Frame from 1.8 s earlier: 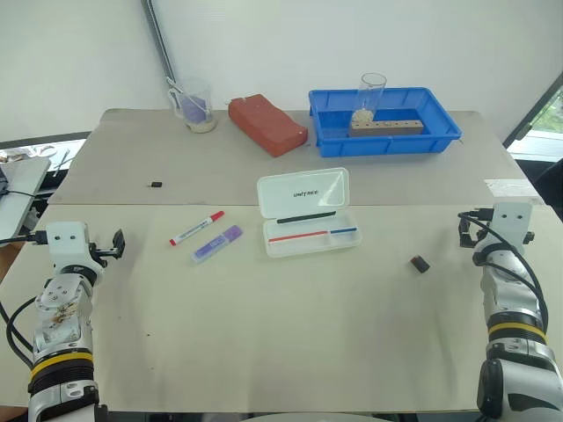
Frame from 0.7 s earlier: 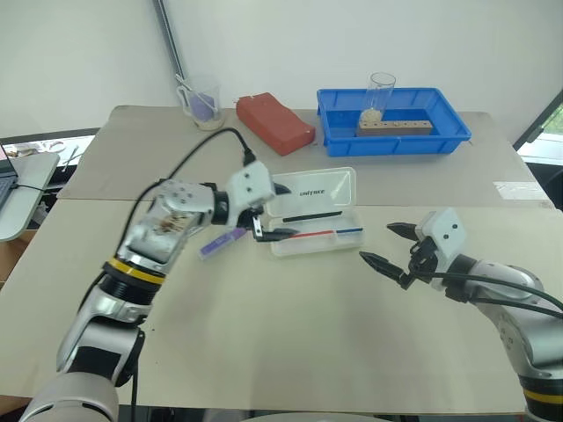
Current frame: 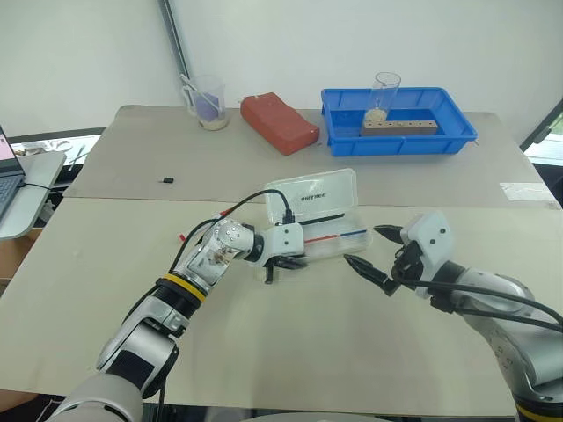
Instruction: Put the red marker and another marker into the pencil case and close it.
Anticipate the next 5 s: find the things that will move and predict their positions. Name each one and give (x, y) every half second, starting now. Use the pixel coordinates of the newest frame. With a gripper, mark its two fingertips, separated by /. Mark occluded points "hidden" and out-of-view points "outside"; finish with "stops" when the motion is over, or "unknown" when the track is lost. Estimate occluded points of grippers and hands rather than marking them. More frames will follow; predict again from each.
translucent white pencil case: (317, 215) (319, 237) (319, 246) stops
white marker with red cap: (207, 223) (207, 223) (207, 223) (207, 223) (207, 223) (207, 223) (207, 223) (205, 220) (205, 185) (272, 215) (315, 252)
left gripper: (308, 265)/(304, 256) (302, 282)/(299, 275) (294, 304)/(296, 275) (286, 265)/(281, 223) (273, 236)/(260, 198) (256, 240)/(240, 208) (238, 244)/(221, 218) (210, 220)/(197, 209) (207, 191)/(200, 184) (267, 222)/(262, 213) (295, 255)/(289, 244)
right gripper: (343, 255)/(373, 228) (342, 281)/(367, 248) (345, 293)/(365, 258) (349, 279)/(369, 242) (336, 263)/(357, 226) (313, 255)/(334, 216) (289, 247)/(311, 207) (293, 245)/(312, 206) (319, 242)/(340, 205) (349, 258)/(372, 223) (345, 268)/(366, 232)

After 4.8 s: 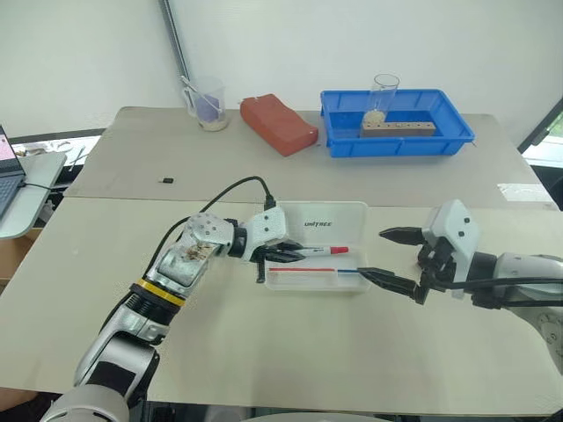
purple highlighter marker: hidden hidden (232, 237) (243, 235) (269, 228) (295, 256) (303, 273) (305, 278) stops
small black eraser: (427, 266) (430, 269) (433, 271) (434, 272) hidden hidden hidden hidden (425, 266) (411, 263) (372, 262)
left gripper: (306, 257)/(304, 247) (278, 253)/(267, 239) (249, 249)/(231, 230) (249, 248)/(232, 227) (269, 240)/(261, 221) (294, 265)/(290, 247) (304, 286)/(302, 260) (309, 290)/(309, 246) (314, 279)/(315, 226) (316, 280)/(318, 227) (314, 292)/(317, 237)
right gripper: (356, 269)/(378, 234) (328, 266)/(347, 228) (301, 263)/(316, 222) (301, 268)/(315, 228) (332, 275)/(350, 238) (351, 278)/(371, 245) (354, 280)/(377, 247) (380, 278)/(406, 251) (413, 273)/(437, 256) (401, 267)/(412, 256) (362, 265)/(365, 258)

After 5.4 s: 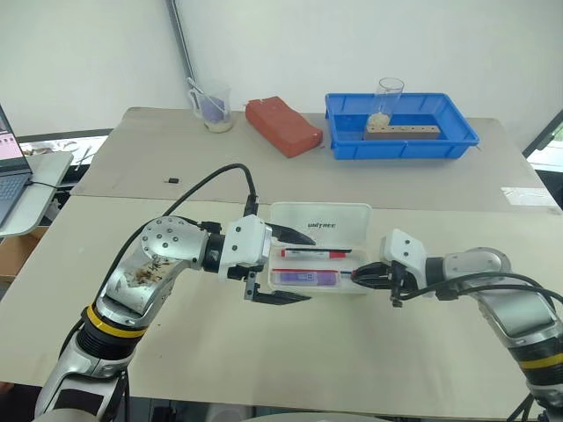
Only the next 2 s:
translucent white pencil case: (318, 248) (323, 248) (323, 248) (322, 254) (321, 262)
left gripper: (311, 298)/(316, 244) (279, 270)/(281, 222) (271, 200)/(270, 189) (284, 210)/(283, 206) (293, 228)/(291, 224)
right gripper: (351, 280)/(353, 273) (347, 282)/(362, 244) (340, 234)/(367, 199) (338, 229)/(365, 194) (339, 238)/(363, 200)

